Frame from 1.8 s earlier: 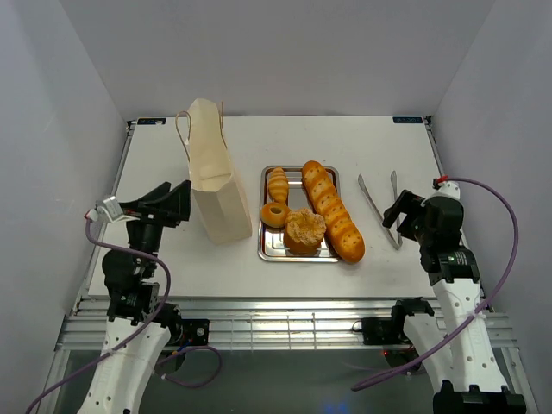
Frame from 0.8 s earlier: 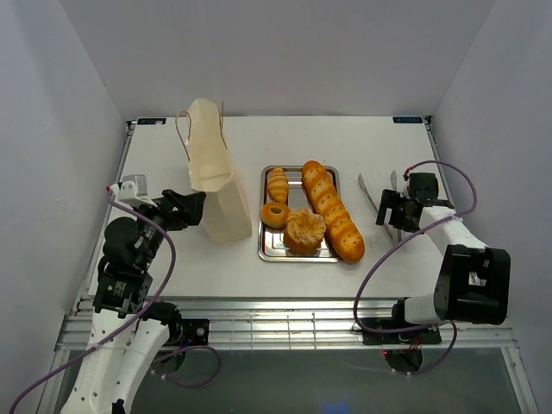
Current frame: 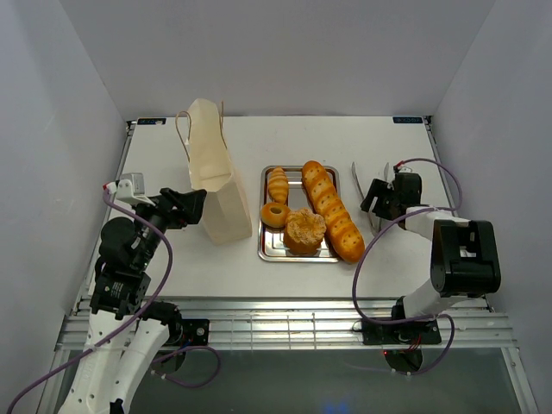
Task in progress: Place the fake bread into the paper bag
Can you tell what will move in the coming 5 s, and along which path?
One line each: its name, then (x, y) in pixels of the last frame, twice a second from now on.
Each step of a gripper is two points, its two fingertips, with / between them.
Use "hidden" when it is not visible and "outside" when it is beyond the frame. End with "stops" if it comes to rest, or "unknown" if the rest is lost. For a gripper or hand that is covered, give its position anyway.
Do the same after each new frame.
metal tongs: (372, 198) (374, 194) (371, 191) (364, 192) (357, 202) (353, 195) (348, 187) (345, 185) (345, 185) (345, 182) (344, 179)
robot's left gripper: (180, 192)/(204, 189) (183, 192)/(206, 189) (184, 190)/(207, 188) (175, 180)/(198, 179) (172, 180)/(196, 179) (164, 176)/(190, 174) (158, 175)/(185, 168) (160, 142)/(189, 131) (161, 126)/(174, 120) (184, 122)/(184, 122) (187, 121)/(187, 121)
robot's right gripper: (362, 206)/(381, 212) (369, 202)/(374, 203) (370, 200)/(374, 201) (359, 197)/(369, 199) (355, 207)/(366, 209) (352, 206)/(363, 208) (349, 189)/(360, 190) (343, 192)/(355, 192) (344, 190)/(356, 190) (342, 189)/(355, 189) (342, 185)/(355, 185)

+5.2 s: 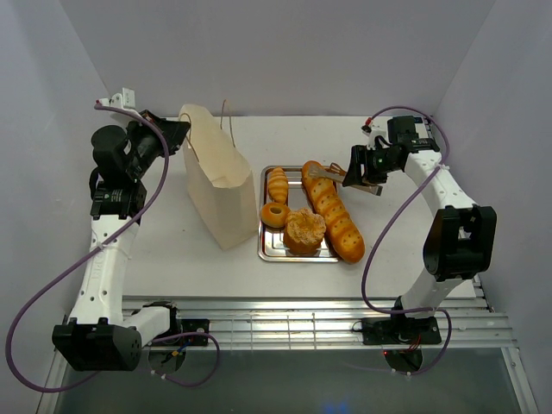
metal tongs: (344, 179) (344, 178) (338, 181) (340, 175) (346, 135) (330, 73) (274, 57) (237, 79) (244, 100) (246, 147) (249, 159)
long baguette: (333, 212) (333, 212) (332, 212) (332, 205) (328, 157) (296, 82) (236, 72) (205, 88) (216, 107) (221, 156) (224, 170)
paper bag: (221, 179) (220, 179) (221, 179) (220, 180) (217, 182) (219, 181) (213, 189) (210, 192) (210, 195) (217, 204) (221, 207)
robot's left gripper: (188, 123)/(188, 123) (189, 123)/(189, 123) (188, 122)/(188, 122) (188, 123)/(188, 123) (189, 127)/(189, 127) (187, 130)/(187, 130) (186, 128)/(186, 128) (185, 132)/(185, 132) (182, 134)/(182, 134) (181, 138)/(181, 138) (181, 141)/(181, 141)
robot's right gripper: (343, 184)/(357, 184) (340, 185)/(354, 184) (338, 189)/(350, 188) (341, 181)/(349, 180) (349, 145)/(358, 143) (336, 92)/(344, 88) (293, 77)/(298, 69) (248, 102)/(256, 96) (253, 118)/(261, 113) (253, 161)/(260, 156) (254, 172)/(263, 168)

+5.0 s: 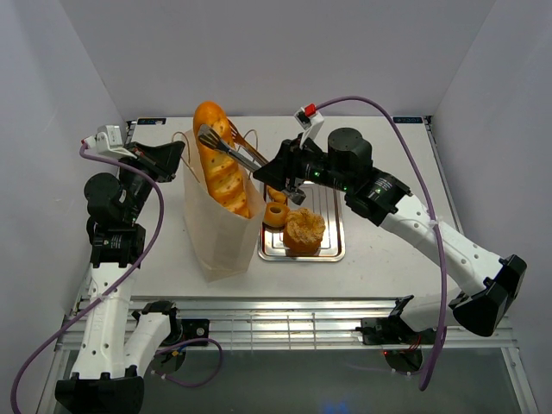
metal tongs: (249, 160) (249, 164) (249, 160) (249, 149) (274, 144) (286, 173) (282, 180) (279, 156) (274, 131) (273, 147) (271, 148)
long baguette: (224, 171) (217, 181) (212, 190) (213, 191) (214, 190) (214, 190) (214, 190) (218, 187) (233, 180) (226, 210) (227, 211)
paper bag: (222, 207) (217, 203) (212, 199) (211, 200) (211, 199) (210, 198) (210, 198) (214, 194) (230, 167) (222, 183) (224, 184)
robot's left gripper: (181, 141)/(181, 141) (181, 141)/(181, 141) (180, 142)/(180, 142) (181, 143)/(181, 143) (180, 144)/(180, 144) (180, 145)/(180, 145) (181, 146)/(181, 146) (183, 142)/(183, 142) (182, 119)/(182, 119) (185, 140)/(185, 140) (178, 143)/(178, 143)
robot's right gripper: (254, 173)/(263, 168) (254, 180)/(265, 174) (253, 178)/(266, 172) (252, 164)/(265, 157) (275, 164)/(290, 155) (288, 193)/(300, 187) (283, 199)/(293, 194) (281, 162)/(284, 160) (276, 128)/(278, 126) (278, 158)/(279, 157) (276, 158)/(281, 154)

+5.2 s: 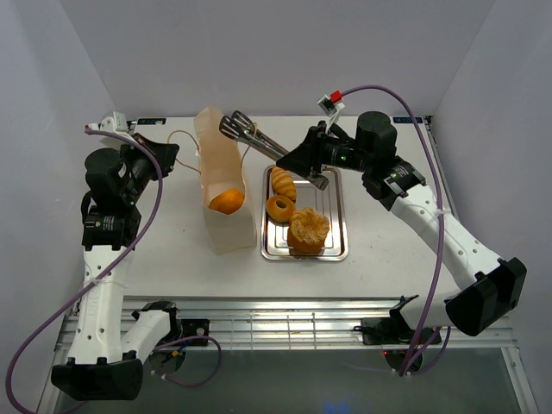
metal tongs: (271, 148) (281, 160) (305, 189) (334, 216) (348, 237) (347, 242) (350, 200) (332, 130) (286, 115) (258, 131) (260, 140)
round sesame bread: (308, 230) (308, 230) (308, 230) (308, 230) (308, 230) (309, 229) (304, 188) (264, 105) (208, 93) (188, 118) (204, 129)
robot's left gripper: (177, 145)/(177, 145) (175, 145)/(175, 145) (173, 145)/(173, 145) (174, 147)/(174, 147) (177, 151)/(177, 151) (179, 152)/(179, 152) (180, 152)/(180, 152) (180, 154)/(180, 154) (179, 155)/(179, 155) (176, 155)/(176, 155) (175, 157)/(175, 157)
robot's right gripper: (277, 161)/(283, 157) (287, 175)/(295, 168) (306, 212)/(316, 204) (338, 227)/(355, 222) (345, 244)/(361, 242) (346, 249)/(353, 248) (349, 208)/(355, 208) (342, 140)/(346, 137) (282, 137)/(282, 133) (267, 142)/(270, 139) (264, 153)/(269, 151)

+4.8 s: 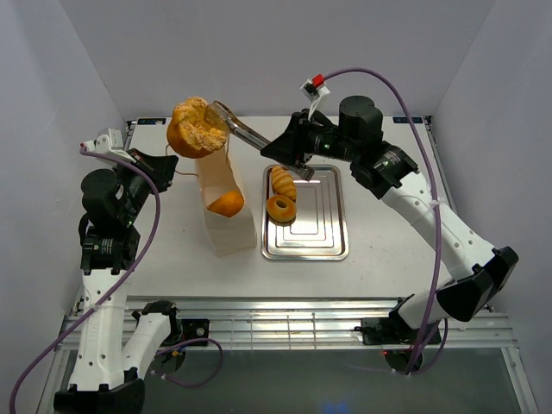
metal tongs: (257, 139) (264, 141) (262, 136) (264, 144) (275, 142) (265, 154) (263, 150) (271, 125) (343, 127) (326, 172) (312, 187)
round sesame bread: (198, 129) (212, 128) (212, 128) (215, 131) (230, 132) (222, 156) (219, 181) stops
robot's right gripper: (261, 151)/(266, 148) (269, 151)/(274, 148) (263, 148)/(268, 144) (270, 154)/(276, 149) (278, 151)/(284, 146) (268, 166)/(277, 157) (265, 163)/(276, 153) (277, 136)/(291, 124) (333, 153)/(353, 144) (328, 192)/(342, 188) (309, 194)/(322, 191)

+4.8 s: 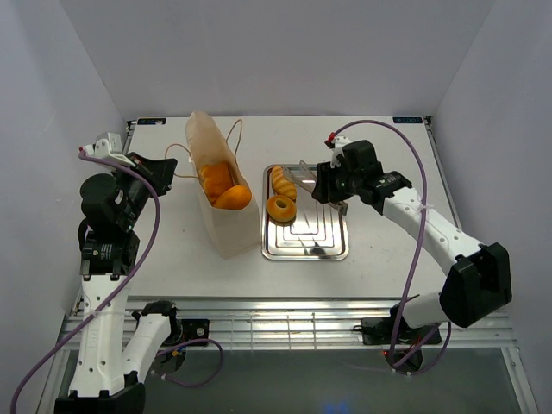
metal tongs: (316, 187) (306, 187) (304, 190) (305, 189) (309, 136) (268, 129) (242, 163) (246, 166) (247, 161) (288, 131) (333, 132)
striped croissant: (283, 184) (283, 184) (283, 183) (286, 179) (280, 109) (224, 97) (198, 138) (210, 143) (211, 182) stops
robot's right gripper: (313, 195)/(325, 192) (305, 194)/(319, 191) (303, 198)/(317, 195) (304, 196)/(314, 193) (309, 145)/(320, 142) (272, 138)/(280, 130) (249, 176)/(256, 170) (250, 178)/(262, 172) (249, 173)/(263, 166) (262, 159)/(276, 151) (346, 136)/(370, 131)

